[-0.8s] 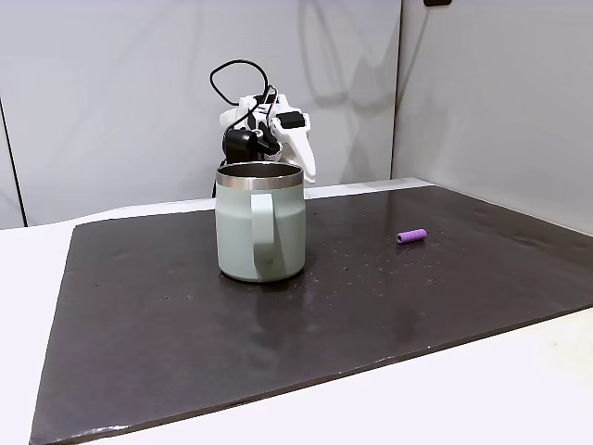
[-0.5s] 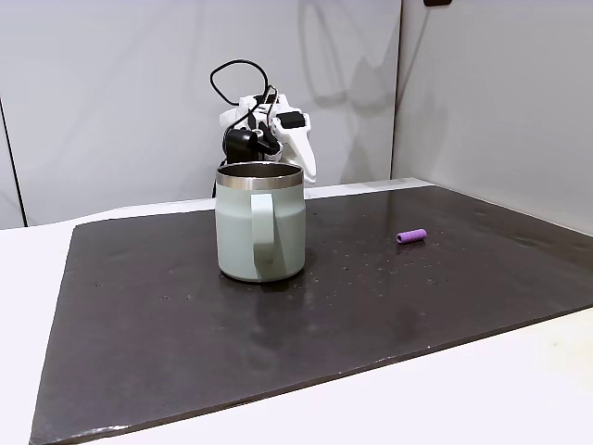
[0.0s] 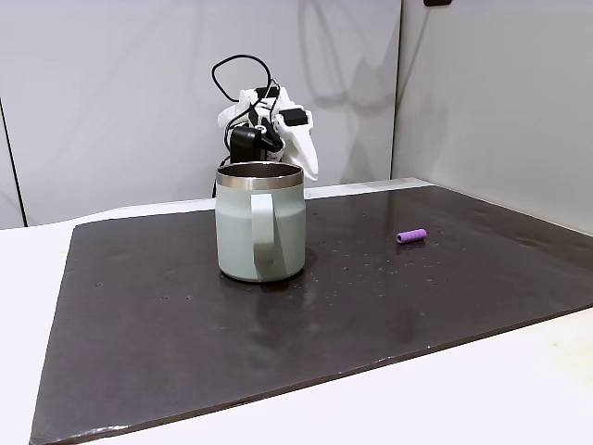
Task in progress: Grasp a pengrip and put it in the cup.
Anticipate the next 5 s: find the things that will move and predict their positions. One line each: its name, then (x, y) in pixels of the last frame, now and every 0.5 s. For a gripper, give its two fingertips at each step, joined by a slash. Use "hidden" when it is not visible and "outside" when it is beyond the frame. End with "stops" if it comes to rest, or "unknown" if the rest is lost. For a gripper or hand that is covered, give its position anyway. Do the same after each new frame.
purple pen grip: (411, 236) (411, 236) (411, 236) (411, 236) (411, 236) (411, 236) (411, 236) (406, 226) (405, 147) (404, 99) hidden
white robot gripper: (315, 176)/(312, 180) (333, 117)/(329, 120) (371, 136)/(360, 139) (410, 155)/(391, 158) (420, 196)/(400, 192) (422, 240)/(403, 230) (417, 246)/(403, 237) (404, 231)/(398, 226) (403, 149)/(396, 147) (378, 97)/(372, 104) (314, 93)/(316, 113)

